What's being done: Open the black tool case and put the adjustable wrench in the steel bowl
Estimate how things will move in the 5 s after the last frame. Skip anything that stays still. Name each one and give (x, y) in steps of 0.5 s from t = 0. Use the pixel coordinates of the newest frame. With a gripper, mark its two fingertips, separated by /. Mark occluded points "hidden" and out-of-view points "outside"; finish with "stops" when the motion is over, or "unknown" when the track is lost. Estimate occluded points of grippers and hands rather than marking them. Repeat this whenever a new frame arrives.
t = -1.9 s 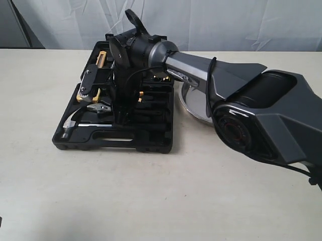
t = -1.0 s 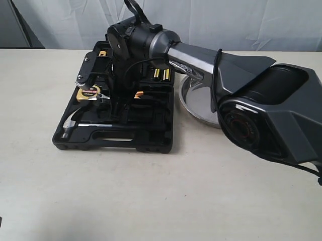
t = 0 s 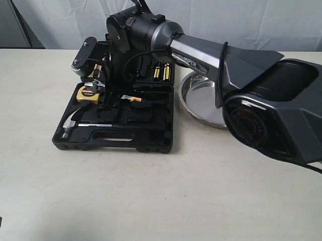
adjustable wrench with black handle: (125, 92) (130, 74) (143, 62) (161, 51) (209, 57) (228, 85) (227, 93) (223, 96) (220, 103) (222, 103) (223, 103)
robot's right gripper: (117, 95)/(118, 92) (124, 74)/(126, 72) (128, 68)/(130, 66) (147, 55)/(148, 54) (202, 49)/(204, 48) (220, 89)/(222, 87) (217, 86)/(219, 85) (216, 96)/(218, 95) (211, 102)/(223, 95) (215, 97)/(228, 89) (216, 96)/(227, 89)

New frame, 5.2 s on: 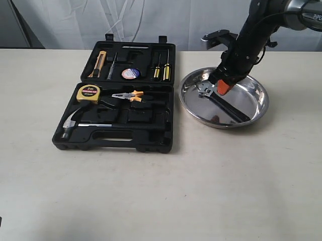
robot's right gripper: (220, 92)/(221, 92) (216, 52)/(216, 52) (250, 79)/(250, 79) (251, 104)/(251, 104) outside outside outside outside stops

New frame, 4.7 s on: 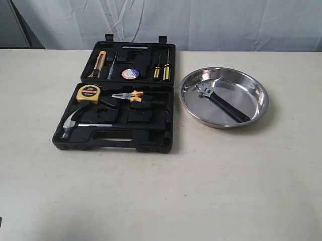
robot's left gripper: (1, 194)/(2, 194) (1, 194)/(2, 194) (1, 194)/(2, 194) (1, 194)/(2, 194) (1, 194)/(2, 194) outside outside (0, 194)/(1, 195) (2, 188)/(2, 188) outside outside

